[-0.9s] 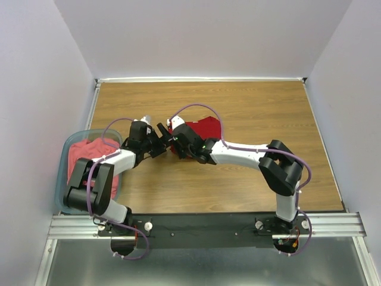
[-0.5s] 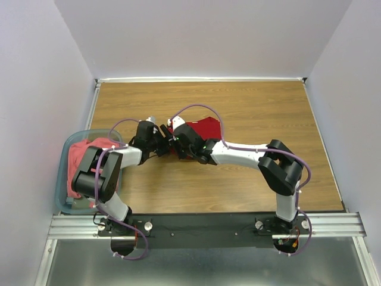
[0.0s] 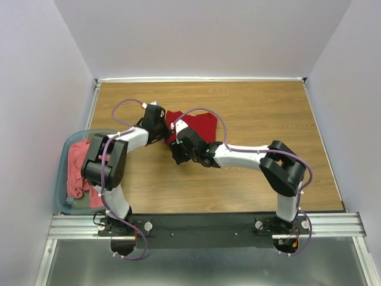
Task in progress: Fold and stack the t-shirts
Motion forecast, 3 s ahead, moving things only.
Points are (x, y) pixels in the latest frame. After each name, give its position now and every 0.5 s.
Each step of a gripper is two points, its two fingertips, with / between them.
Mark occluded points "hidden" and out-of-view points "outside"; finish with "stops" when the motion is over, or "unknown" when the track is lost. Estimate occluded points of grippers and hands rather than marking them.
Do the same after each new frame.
folded dark red t-shirt: (190, 129) (154, 110) (124, 106) (113, 106) (109, 107) stops
robot's left gripper: (170, 133)/(170, 133) (129, 108)/(129, 108) (105, 108)/(105, 108) (78, 100)/(89, 100) (123, 94)/(135, 92) (118, 103)/(137, 100) (54, 153)/(77, 142)
robot's right gripper: (173, 156)/(183, 150) (185, 160)/(200, 150) (194, 166)/(209, 158) (194, 168)/(210, 160) (200, 163)/(217, 156) (224, 139)/(246, 138) (274, 127)/(296, 133)

